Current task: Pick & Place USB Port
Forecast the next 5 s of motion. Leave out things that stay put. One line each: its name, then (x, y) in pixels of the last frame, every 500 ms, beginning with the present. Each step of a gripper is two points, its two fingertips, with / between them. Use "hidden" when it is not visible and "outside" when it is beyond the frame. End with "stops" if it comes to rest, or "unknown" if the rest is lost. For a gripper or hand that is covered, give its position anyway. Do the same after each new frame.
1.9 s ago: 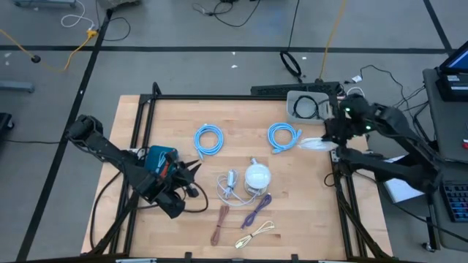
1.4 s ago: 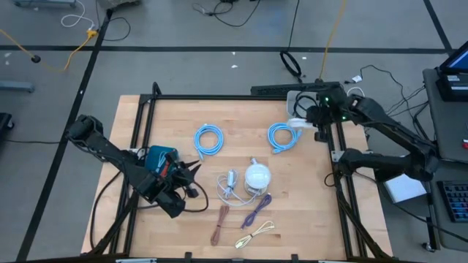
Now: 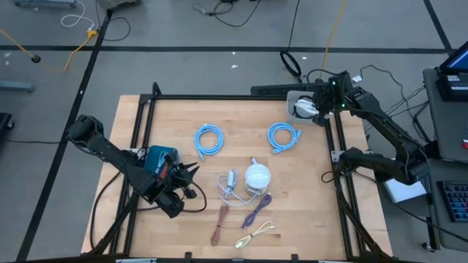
robot's right gripper: (312, 104)/(312, 104) (309, 104)/(310, 104) (311, 103)/(312, 101) (312, 101)/(318, 95) (289, 123)/(290, 116) (280, 160)/(279, 152) (291, 157)/(292, 150) (286, 154)/(287, 147) (284, 150)/(284, 143) (290, 149)/(291, 145) (287, 149)/(288, 148)

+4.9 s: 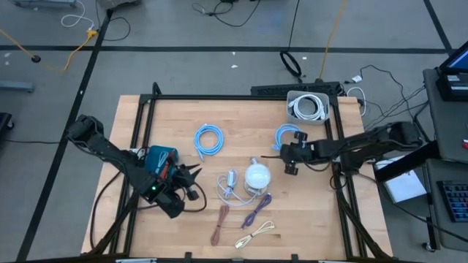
blue coiled cable: (288, 138) (284, 138) (274, 138) (268, 135) (267, 133) (266, 134) (265, 135) (265, 134) (265, 133) (253, 135) (236, 148)
robot's left gripper: (201, 164)/(202, 168) (188, 128)/(192, 130) (219, 106)/(220, 107) (247, 127)/(246, 131) (246, 126)/(248, 135) (247, 121)/(248, 130) (255, 135)/(254, 144) (252, 133)/(250, 142) (253, 128)/(253, 134) (249, 131)/(249, 132) (220, 153)/(219, 153)
robot's right gripper: (287, 150)/(287, 149) (284, 148)/(284, 147) (270, 155)/(270, 153) (263, 148)/(263, 147) (262, 147)/(262, 146) (259, 148)/(260, 147) (259, 148)/(259, 147) (261, 147)/(261, 145) (259, 146)/(259, 144) (253, 155)/(255, 151) (261, 173)/(266, 162)

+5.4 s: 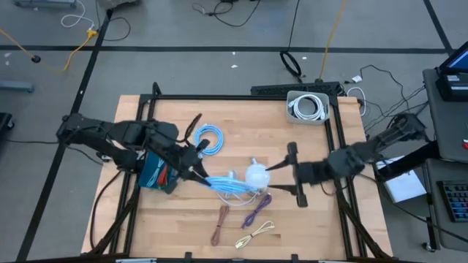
blue coiled cable: (230, 185) (234, 180) (241, 178) (243, 173) (270, 131) (292, 93) (290, 102) (303, 105) stops
robot's left gripper: (214, 183)/(213, 184) (221, 178)/(221, 179) (229, 176)/(229, 176) (231, 176)/(230, 177) (215, 181)/(212, 189) (210, 206)/(207, 214) (209, 210)/(206, 219) (212, 205)/(209, 213) (211, 206)/(208, 215) stops
robot's right gripper: (267, 186)/(265, 171) (253, 192)/(247, 176) (250, 191)/(245, 175) (246, 179)/(246, 176) (291, 107)/(292, 107) (297, 88)/(298, 87) (297, 106)/(297, 106) (311, 99)/(312, 98) (309, 106)/(309, 105) stops

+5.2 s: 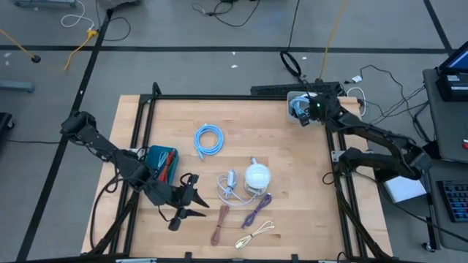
robot's right gripper: (311, 107)/(312, 106) (309, 107)/(315, 104) (309, 101)/(316, 99) (314, 99)/(318, 97) (332, 94)/(333, 94) (326, 98)/(327, 98) (319, 103)/(320, 103) (322, 100)/(323, 100) (319, 101)/(325, 98) (310, 112)/(313, 110) (312, 122)/(312, 122)

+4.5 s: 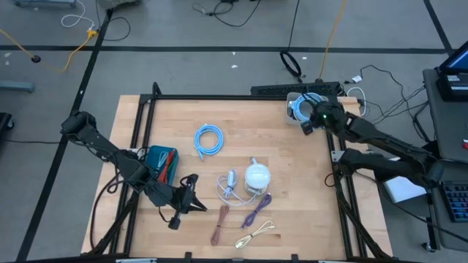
robot's right gripper: (310, 112)/(313, 110) (312, 122)/(312, 122) (314, 123)/(314, 123) (315, 122)/(315, 122) (314, 121)/(314, 121) (315, 118)/(315, 118) (312, 115)/(312, 115) (311, 117)/(311, 117) (312, 114)/(312, 114) stops

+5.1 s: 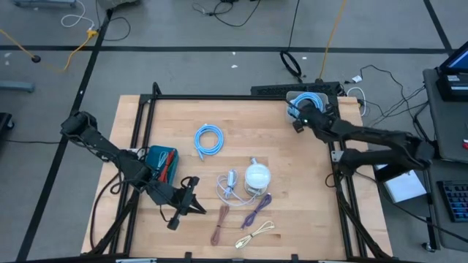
cream bundled USB cable: (254, 235) (254, 235) (254, 235) (254, 235) (254, 235) (254, 235) (254, 235) (254, 235) (254, 235) (254, 235) (241, 237)
robot's left gripper: (206, 213)/(206, 214) (207, 205)/(207, 206) (189, 149)/(190, 150) (192, 140)/(193, 140) (206, 190)/(206, 191) (206, 197)/(206, 198) (205, 197)/(205, 198) (205, 197)/(205, 198) (205, 197)/(205, 198) (204, 199)/(203, 200) (206, 193)/(205, 194)
robot's right gripper: (310, 109)/(310, 109) (288, 113)/(288, 113) (266, 141)/(266, 141) (250, 166)/(250, 166) (253, 200)/(253, 200) (258, 223)/(257, 220) (266, 246)/(263, 237) (265, 234)/(263, 227) (267, 236)/(265, 228) (265, 232)/(265, 231) (249, 233)/(249, 233)

